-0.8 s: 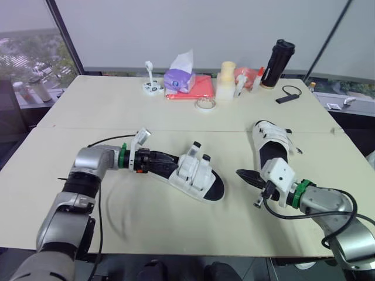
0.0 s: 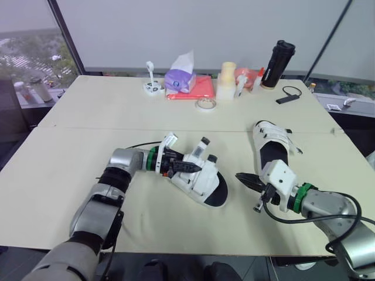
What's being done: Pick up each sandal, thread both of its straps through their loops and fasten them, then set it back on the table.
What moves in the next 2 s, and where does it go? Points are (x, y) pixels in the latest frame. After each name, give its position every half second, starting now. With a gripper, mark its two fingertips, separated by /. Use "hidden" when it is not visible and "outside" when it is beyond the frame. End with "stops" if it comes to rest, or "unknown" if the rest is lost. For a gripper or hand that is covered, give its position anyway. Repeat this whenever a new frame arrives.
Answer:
white and black sandal: (195, 176) (215, 143) (197, 128) (187, 128) (182, 139)
left gripper: (202, 169)/(199, 164) (223, 132)/(218, 140) (203, 113)/(202, 120) (195, 109)/(195, 116) (195, 116)/(194, 124)
right gripper: (236, 174)/(236, 176) (240, 159)/(240, 161) (237, 156)/(237, 158) (235, 157)/(234, 159) (233, 161)/(233, 163)

